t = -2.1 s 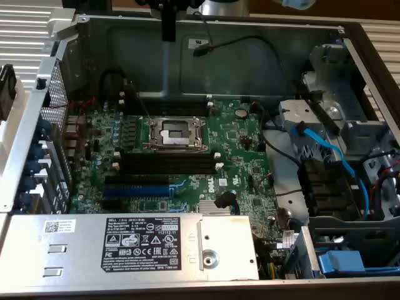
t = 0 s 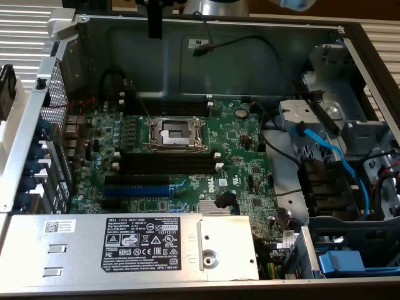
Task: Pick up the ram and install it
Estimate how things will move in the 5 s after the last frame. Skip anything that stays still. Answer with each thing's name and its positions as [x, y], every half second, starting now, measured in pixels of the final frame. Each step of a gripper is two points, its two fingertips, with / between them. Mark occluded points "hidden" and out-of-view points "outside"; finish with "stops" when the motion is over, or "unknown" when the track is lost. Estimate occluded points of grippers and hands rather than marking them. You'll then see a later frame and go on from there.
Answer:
gripper: [155, 37]/[155, 37] [139, 37]/[139, 37] [123, 36]/[123, 36] [107, 36]/[107, 36] [94, 35]/[94, 35] [77, 34]/[77, 34] [56, 33]/[56, 33] [34, 32]/[34, 32] [13, 33]/[13, 33] outside outside

